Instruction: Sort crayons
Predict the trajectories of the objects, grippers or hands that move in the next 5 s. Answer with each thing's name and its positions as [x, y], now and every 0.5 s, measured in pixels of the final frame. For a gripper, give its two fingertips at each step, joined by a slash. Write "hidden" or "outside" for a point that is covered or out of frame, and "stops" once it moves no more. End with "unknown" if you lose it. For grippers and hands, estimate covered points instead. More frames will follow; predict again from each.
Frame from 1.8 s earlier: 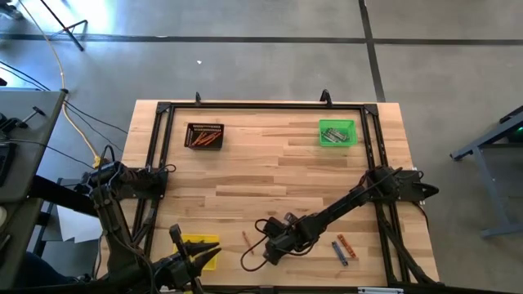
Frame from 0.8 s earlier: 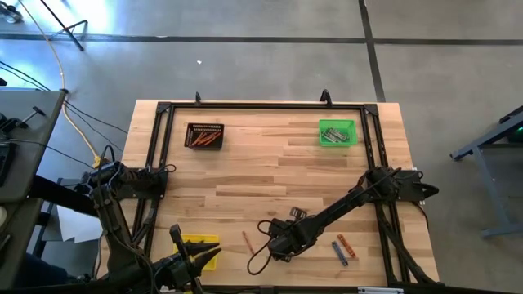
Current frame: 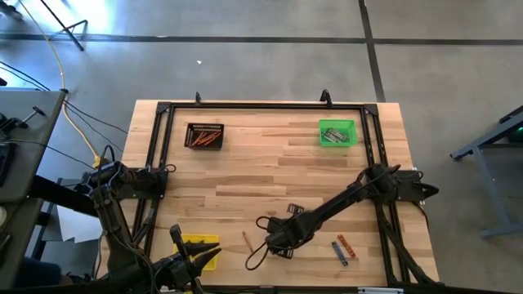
robot's left gripper: [220, 244]/[221, 248] [220, 245]/[221, 248] [221, 244]/[222, 247] [228, 235]/[229, 238] stops
robot's right gripper: [285, 227]/[285, 227] [300, 186]/[300, 186] [328, 143]/[328, 143] [342, 127]/[342, 127] [351, 123]/[351, 123] [350, 124]/[350, 124] [346, 126]/[346, 126] [344, 127]/[346, 127] [330, 127]/[335, 126] [321, 187]/[322, 186] [320, 216]/[320, 215]

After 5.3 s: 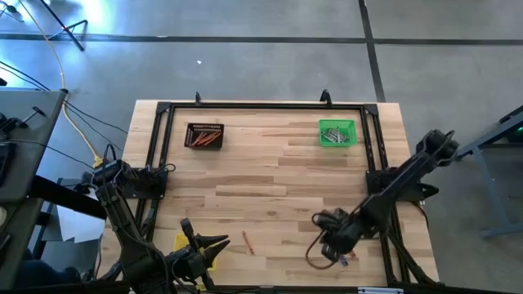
robot's left gripper: [229, 236]/[230, 240] [229, 237]/[230, 240] [229, 237]/[230, 241] [229, 237]/[230, 241] [229, 238]/[230, 241] [229, 238]/[230, 241] [229, 238]/[230, 241] [229, 237]/[230, 240] [240, 215]/[241, 217] [267, 219]/[268, 222] [283, 226]/[283, 234]
robot's right gripper: [321, 241]/[321, 240] [331, 256]/[332, 254] [337, 264]/[340, 257] [343, 251]/[346, 245] [346, 240]/[350, 234] [348, 239]/[352, 234] [348, 239]/[348, 238] [343, 230]/[343, 230] [306, 203]/[306, 203] [294, 204]/[294, 204] [293, 206]/[293, 206]

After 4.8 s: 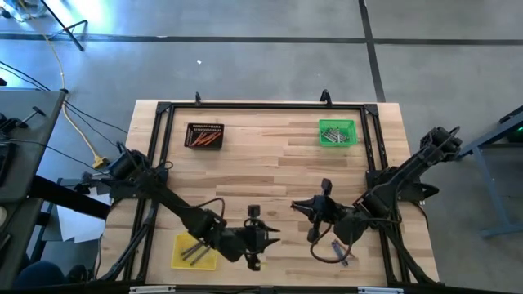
red crayon: [293, 207] [296, 217] [296, 214] [295, 212] [294, 212] hidden hidden hidden hidden hidden hidden
robot's left gripper: [280, 232]/[281, 238] [287, 218]/[287, 229] [297, 210]/[298, 222] [299, 207]/[300, 216] [299, 212]/[299, 212] [277, 193]/[277, 193] [212, 143]/[212, 143] [213, 129]/[214, 130] [211, 130]/[212, 130] [210, 130]/[214, 132] [236, 170]/[237, 175]
robot's right gripper: [292, 204]/[293, 204] [295, 217]/[295, 217] [296, 213]/[296, 212] [294, 211]/[294, 211] [294, 211]/[295, 210] [307, 209]/[308, 201] [318, 196]/[321, 189] stops

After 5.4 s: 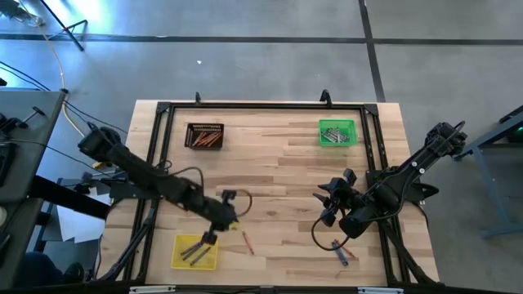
red crayon: [248, 243] [248, 243] [248, 243] hidden hidden hidden hidden hidden hidden [209, 137] [209, 137]
robot's left gripper: [239, 222]/[237, 227] [248, 237]/[245, 241] [249, 240]/[246, 244] [248, 238]/[248, 238] [259, 238]/[259, 238] [250, 193]/[250, 193] [230, 150]/[230, 150] [211, 129]/[211, 129] [210, 128]/[210, 128] stops
robot's right gripper: [315, 194]/[319, 187] [315, 194]/[319, 188] [315, 194]/[318, 188] [315, 194]/[318, 188] [315, 194]/[318, 188] [315, 195]/[319, 188] [314, 201]/[317, 194] [311, 205]/[315, 198] stops

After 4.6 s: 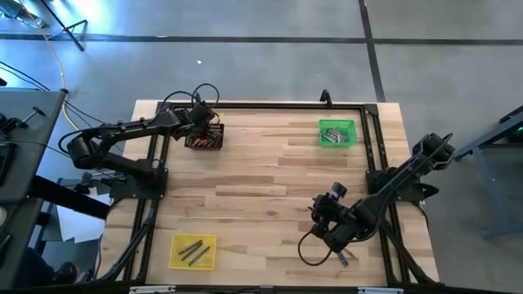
blue crayon: [339, 253] [339, 253] [339, 253] [339, 253] hidden hidden hidden hidden hidden hidden [300, 235]
robot's left gripper: [206, 129]/[206, 129] [206, 129]/[207, 130] [207, 131]/[209, 132] [244, 156]/[245, 158] [255, 210]/[253, 214] [246, 225]/[245, 230] stops
robot's right gripper: [309, 207]/[313, 200] [309, 207]/[313, 200] [309, 207]/[313, 200] [327, 235]/[330, 229] [340, 248]/[345, 243] [338, 250]/[342, 245] [338, 250]/[340, 247] [335, 253]/[338, 251] [336, 253]/[338, 251] [333, 254]/[333, 254] [303, 236]/[303, 236]

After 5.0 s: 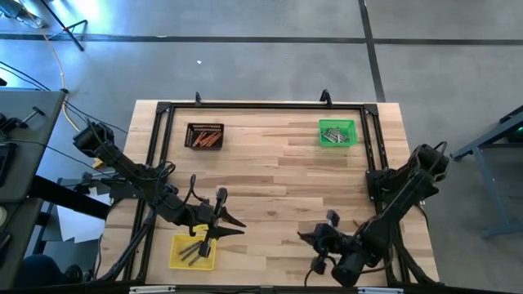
blue crayon: [300, 235] [288, 214] [274, 226] [274, 245] [272, 243] [266, 234] [264, 227] [262, 222] [249, 226] [216, 244] [198, 256]
robot's left gripper: [246, 228]/[245, 232] [250, 227]/[249, 231] [251, 245]/[249, 249] [252, 250]/[250, 254] [265, 230]/[260, 241] [267, 229]/[261, 241] [269, 222]/[265, 234] [270, 219]/[270, 220] [268, 219]/[268, 219] [217, 244]/[217, 245] [197, 244]/[198, 244]
robot's right gripper: [303, 236]/[303, 236] [291, 214]/[291, 214] [276, 226]/[276, 226] [274, 247]/[274, 247] [274, 246]/[274, 246] [266, 230]/[266, 230] [261, 223]/[261, 223] [259, 218]/[259, 218] [270, 226]/[271, 217] [292, 247]/[293, 237] [290, 246]/[291, 237]

